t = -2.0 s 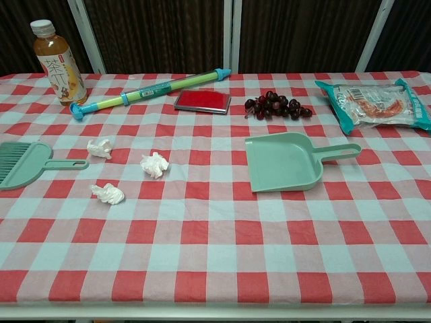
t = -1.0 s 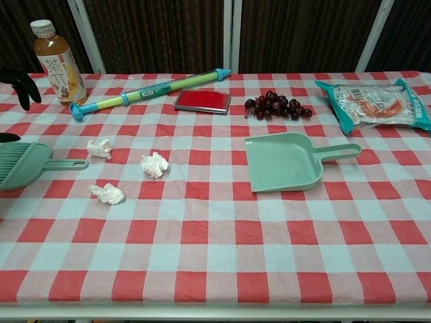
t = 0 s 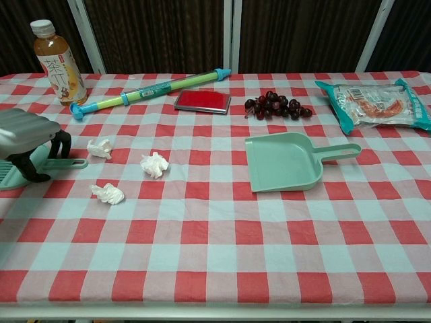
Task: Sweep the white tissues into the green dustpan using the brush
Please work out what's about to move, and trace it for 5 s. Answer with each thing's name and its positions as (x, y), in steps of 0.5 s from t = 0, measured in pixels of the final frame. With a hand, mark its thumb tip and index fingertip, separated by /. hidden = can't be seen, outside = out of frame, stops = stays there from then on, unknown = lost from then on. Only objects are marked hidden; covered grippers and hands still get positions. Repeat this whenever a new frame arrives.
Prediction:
green hand brush: (32, 165) (32, 165) (33, 164) (32, 157) (17, 131) (12, 126) (12, 135) (13, 139) (14, 141) (15, 140) (44, 148)
green dustpan: (292, 161) (292, 161) (292, 161) (292, 161) (292, 161) (292, 161) (292, 161) (292, 161) (292, 161) (279, 155) (260, 154)
left robot hand: (50, 178)/(65, 157) (55, 173)/(66, 157) (57, 170)/(67, 156) (58, 162)/(65, 148) (43, 134)/(48, 119) (37, 128)/(40, 113) (37, 137)/(41, 121) (40, 141)/(42, 126) (40, 143)/(44, 129) (42, 141)/(44, 127) (69, 140)/(70, 126)
right robot hand: outside outside outside outside outside (404, 147)/(383, 116) (364, 158)/(350, 139) (347, 159)/(333, 142) (337, 162)/(326, 146) (326, 154)/(315, 139) (306, 150)/(295, 135)

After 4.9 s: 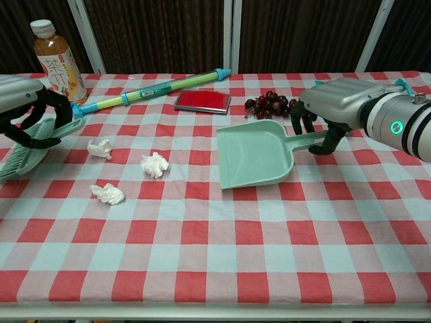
green hand brush: (35, 148) (82, 148) (129, 145) (163, 146) (152, 133) (107, 151) (129, 162) (174, 152) (164, 127) (128, 126) (103, 123)
green dustpan: (263, 153) (247, 159) (229, 158) (214, 162) (213, 165) (213, 172) (206, 173) (199, 173) (201, 170) (204, 166) (205, 164)
crumpled white tissue: (100, 149) (104, 151) (133, 155) (159, 160) (158, 158) (131, 154) (124, 153) (124, 153) (124, 153) (105, 153) (101, 150)
crumpled white tissue: (154, 165) (154, 165) (156, 165) (165, 169) (164, 171) (162, 172) (160, 172) (180, 171) (198, 169) (204, 166) (205, 166)
crumpled white tissue: (108, 194) (108, 194) (113, 195) (124, 200) (128, 200) (128, 199) (132, 199) (169, 193) (189, 189) (194, 185) (194, 184)
left robot hand: (60, 141)/(61, 127) (104, 136)/(104, 124) (147, 130)/(147, 119) (181, 125)/(181, 115) (168, 109)/(168, 99) (123, 128)/(122, 118) (146, 137)/(143, 127) (190, 126)/(186, 117) (177, 99)/(173, 89) (143, 100)/(139, 91) (120, 99)/(116, 89)
right robot hand: (310, 149)/(298, 134) (292, 154)/(281, 139) (274, 155)/(265, 140) (260, 158)/(251, 143) (259, 159)/(249, 145) (259, 163)/(248, 149) (252, 163)/(241, 149) (244, 165)/(234, 150) (246, 163)/(237, 148) (249, 160)/(240, 146) (250, 159)/(241, 144)

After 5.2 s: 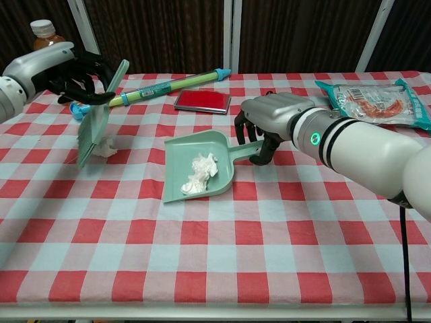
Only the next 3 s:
green hand brush: (98, 119) (133, 133) (182, 135) (195, 127) (156, 106) (103, 120) (89, 146)
green dustpan: (205, 164) (201, 164) (198, 162) (198, 163) (208, 161) (213, 161) (213, 161)
crumpled white tissue: (104, 147) (135, 152) (183, 159) (200, 163) stops
crumpled white tissue: (205, 166) (201, 166) (204, 164) (213, 168) (219, 165) stops
crumpled white tissue: (194, 184) (191, 184) (191, 179) (200, 178) (205, 178) (207, 176) (207, 176)
left robot hand: (114, 95)/(110, 85) (147, 107)/(143, 98) (196, 106)/(192, 96) (208, 98)/(204, 88) (169, 78)/(165, 69) (121, 96)/(118, 86) (108, 133)/(121, 118)
right robot hand: (250, 159)/(241, 144) (246, 159)/(238, 144) (244, 157)/(236, 142) (245, 159)/(237, 144) (257, 159)/(249, 142) (273, 159)/(265, 127) (357, 115)/(343, 73)

